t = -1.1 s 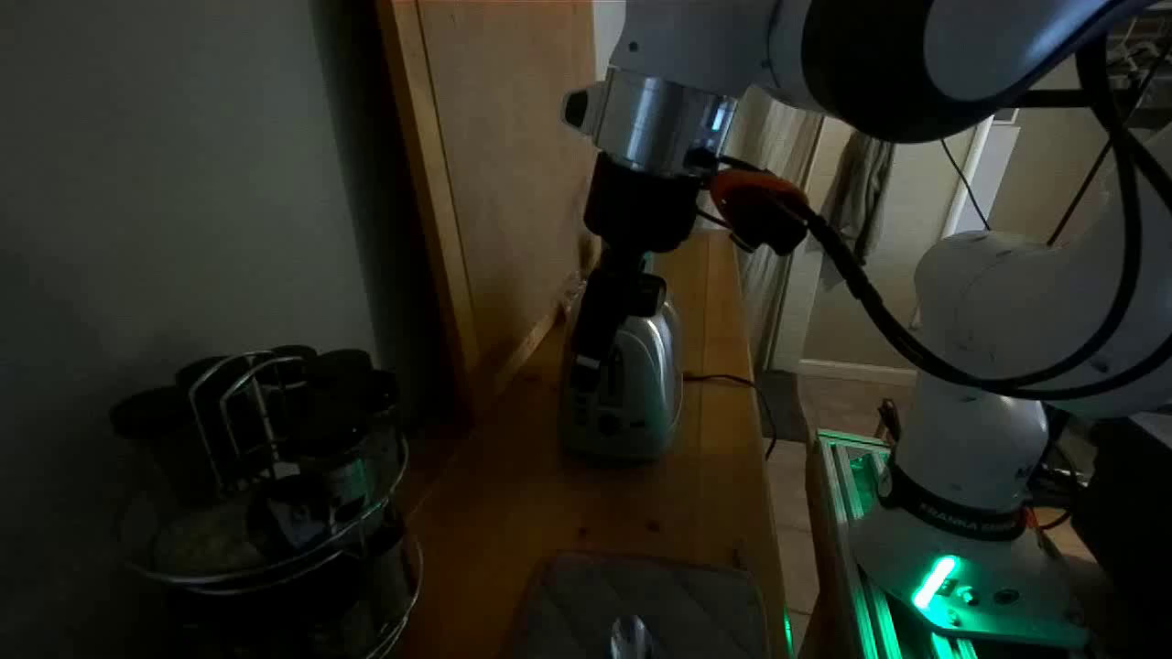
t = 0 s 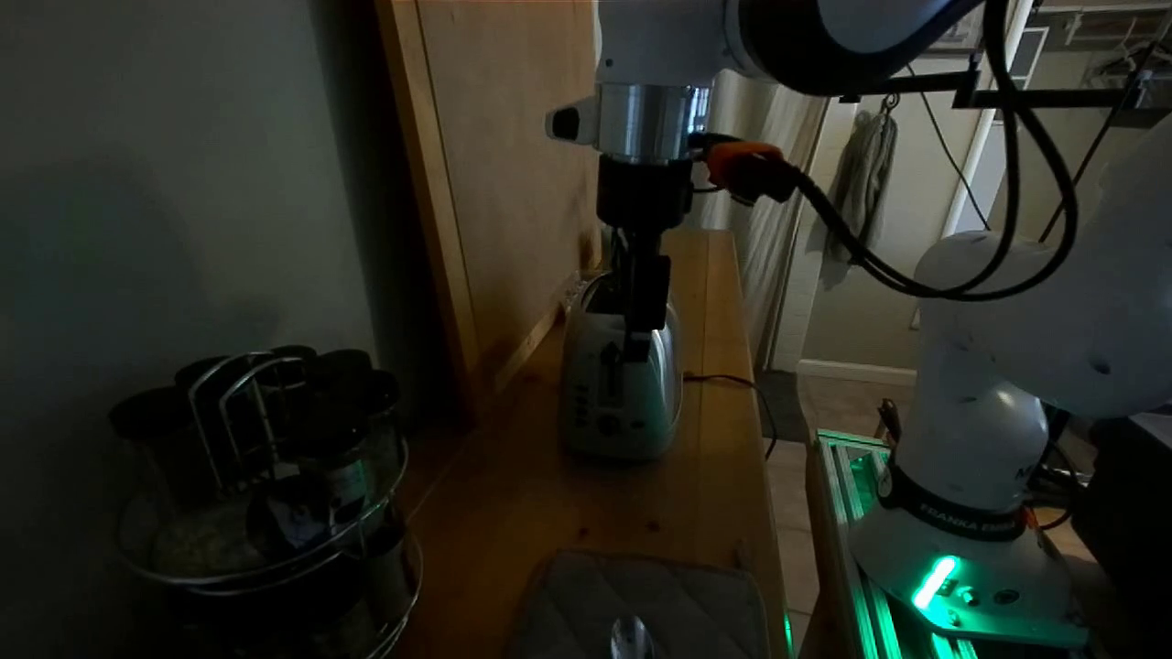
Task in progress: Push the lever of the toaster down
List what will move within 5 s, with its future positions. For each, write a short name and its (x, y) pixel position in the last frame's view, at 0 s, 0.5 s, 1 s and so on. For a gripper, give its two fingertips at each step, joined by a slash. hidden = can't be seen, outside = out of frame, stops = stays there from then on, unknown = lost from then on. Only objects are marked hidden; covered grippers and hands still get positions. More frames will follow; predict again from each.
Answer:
gripper: (623, 314)/(634, 358) (586, 318)/(624, 363) (564, 328)/(624, 364) (559, 332)/(620, 367) (557, 333)/(621, 367) (551, 331)/(624, 360) (552, 325)/(618, 348) (572, 331)/(599, 338) (596, 339)/(597, 340) (618, 354)/(619, 354) (614, 361)/(615, 362)

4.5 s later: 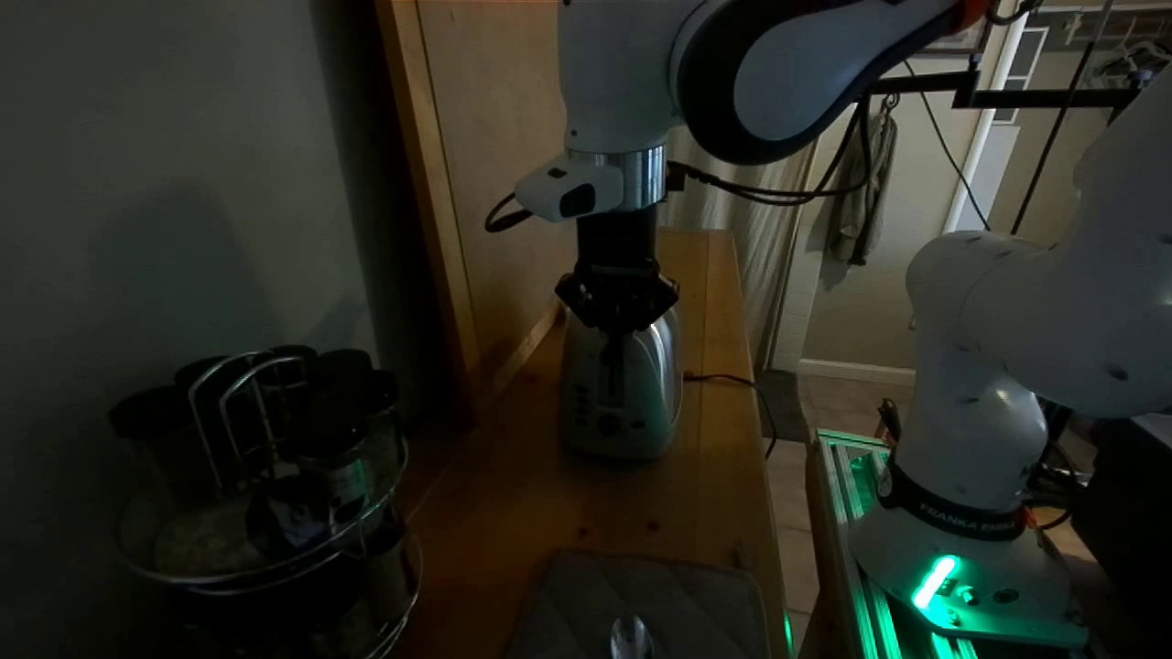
black toaster lever: (612, 355) (612, 358) (612, 361) (610, 385) (610, 399) (610, 398) (610, 379) (612, 355) stops
gripper: (618, 354)/(618, 354) (614, 361)/(615, 361) (607, 361)/(608, 361) (608, 382)/(609, 382) (608, 393)/(609, 393) (608, 393)/(609, 393) (608, 371)/(609, 371) (592, 332)/(617, 335) (577, 271)/(631, 292) (602, 241)/(645, 270) (628, 238)/(644, 271)

